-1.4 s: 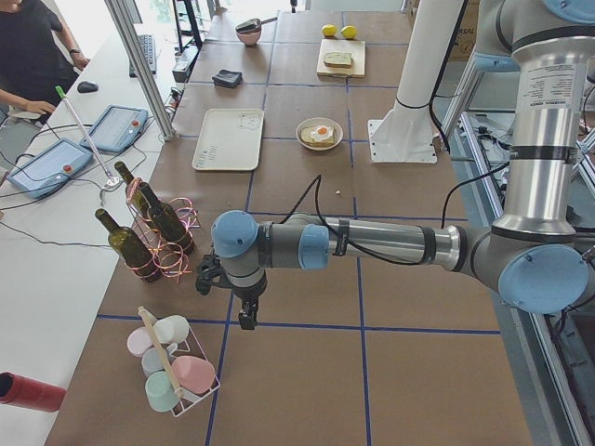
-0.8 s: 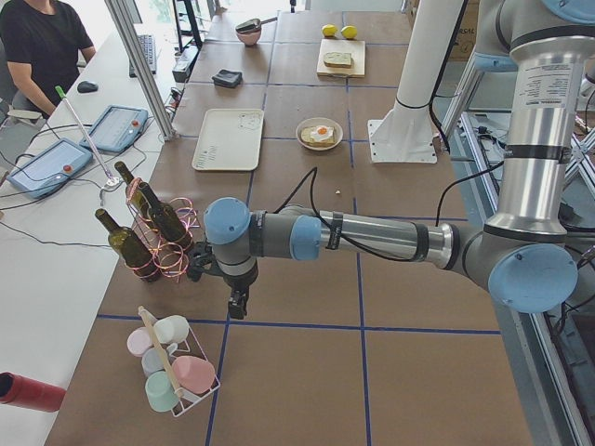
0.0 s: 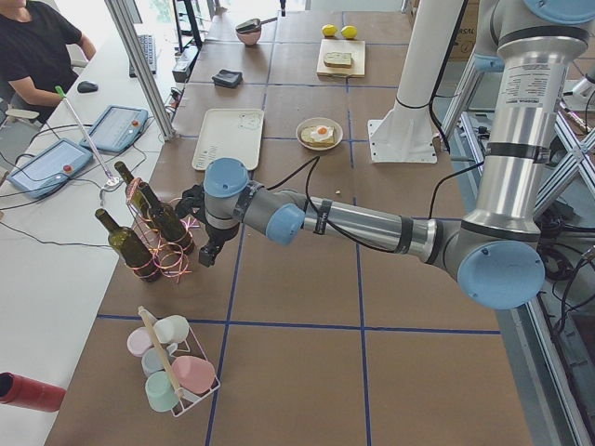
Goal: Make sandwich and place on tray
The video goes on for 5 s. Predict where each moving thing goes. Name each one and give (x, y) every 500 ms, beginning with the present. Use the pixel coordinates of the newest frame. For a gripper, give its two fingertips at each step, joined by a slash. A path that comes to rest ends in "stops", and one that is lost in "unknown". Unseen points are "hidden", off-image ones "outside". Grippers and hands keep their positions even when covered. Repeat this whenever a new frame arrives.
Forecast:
robot's left gripper: (211, 263)/(231, 238) (217, 245)/(232, 219) (235, 221)/(244, 196) (251, 205)/(258, 180) (253, 204)/(260, 179) (254, 206)/(260, 181) stops
robot's right gripper: (286, 16)/(286, 10) (285, 22)/(285, 16) (292, 23)/(293, 18) (307, 31)/(308, 27) (321, 44)/(323, 39) (335, 50)/(335, 43) (338, 54)/(338, 48) (341, 56)/(340, 50) stops

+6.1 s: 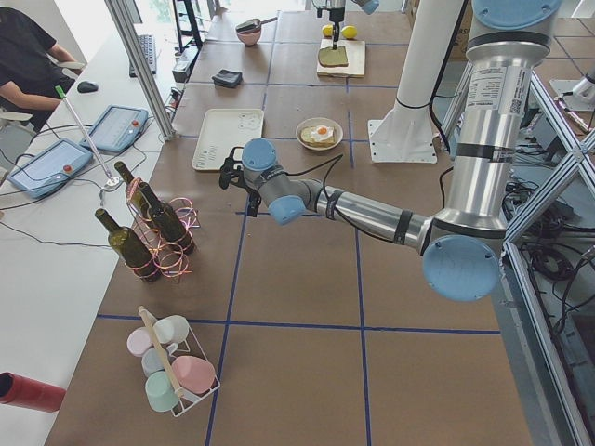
plain bread slice: (333, 57) (322, 69) (311, 82) (304, 97) (314, 116) (319, 129) (318, 130) (317, 130) hidden hidden hidden
robot's left gripper: (254, 211)/(261, 186) (254, 211)/(261, 186) (254, 213)/(260, 187) (253, 211)/(259, 186) (253, 210)/(259, 185) (253, 211)/(259, 186) (252, 208)/(259, 183) (251, 200)/(257, 175) (268, 174)/(271, 151) (294, 156)/(295, 137) (310, 154)/(310, 143)
robot's right gripper: (336, 51)/(336, 50) (325, 39)/(325, 39) (306, 50)/(306, 50) (310, 94)/(310, 94) (324, 120)/(324, 120) (322, 121)/(322, 120) (320, 121)/(320, 120) (317, 118)/(318, 115) (307, 99)/(310, 90) (297, 80)/(298, 70) (292, 64)/(292, 54)

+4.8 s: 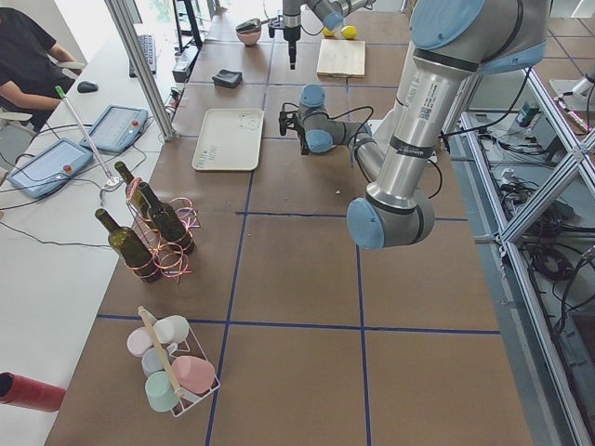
plain bread slice: hidden hidden (317, 130) (317, 128) (314, 124) (290, 115) (260, 114) (238, 119) (220, 125) stops
round plate with egg toast: (319, 134) (319, 134) (319, 134) (319, 132) (317, 128) (294, 118) (264, 117) (242, 122) (225, 128) stops
robot's left gripper: (305, 155)/(305, 139) (318, 155)/(317, 145) (323, 155)/(322, 146) (324, 152)/(324, 150) (322, 142)/(321, 141) (309, 134)/(309, 133) (276, 129)/(276, 128) (249, 134)/(249, 133) (244, 139)/(243, 139) (247, 142)/(245, 140) (250, 149)/(240, 134)
robot's right gripper: (293, 68)/(293, 58) (292, 61)/(291, 52) (291, 60)/(291, 51) (292, 60)/(291, 51) (292, 57)/(292, 48) (294, 48)/(293, 40) (295, 41)/(293, 33) (294, 38)/(292, 31) stops

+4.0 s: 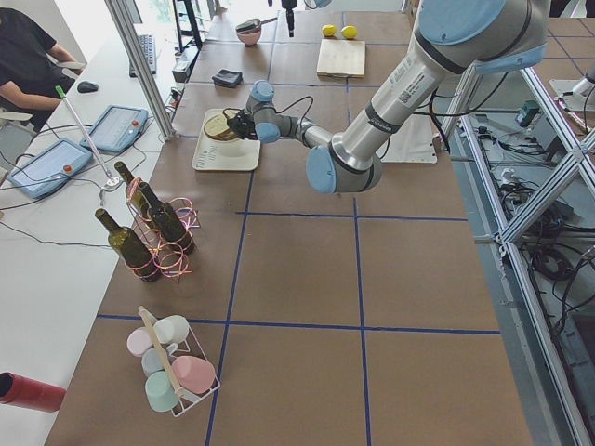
robot's left gripper: (244, 139)/(243, 138) (247, 142)/(245, 140) (250, 149)/(240, 134) (249, 153)/(242, 133) (238, 178)/(241, 159) (222, 207)/(232, 185) (222, 227)/(231, 204) (232, 264)/(241, 239) (240, 296)/(251, 267) (249, 330)/(259, 297) (247, 329)/(257, 296)
robot's right gripper: (293, 38)/(292, 30) (292, 38)/(291, 30) (291, 38)/(290, 30) (287, 31)/(287, 23) (284, 21)/(284, 13) (286, 19)/(286, 11) (287, 18)/(287, 11) (287, 18)/(288, 11) (290, 15)/(291, 9) (293, 12)/(295, 7) (297, 13)/(299, 7)

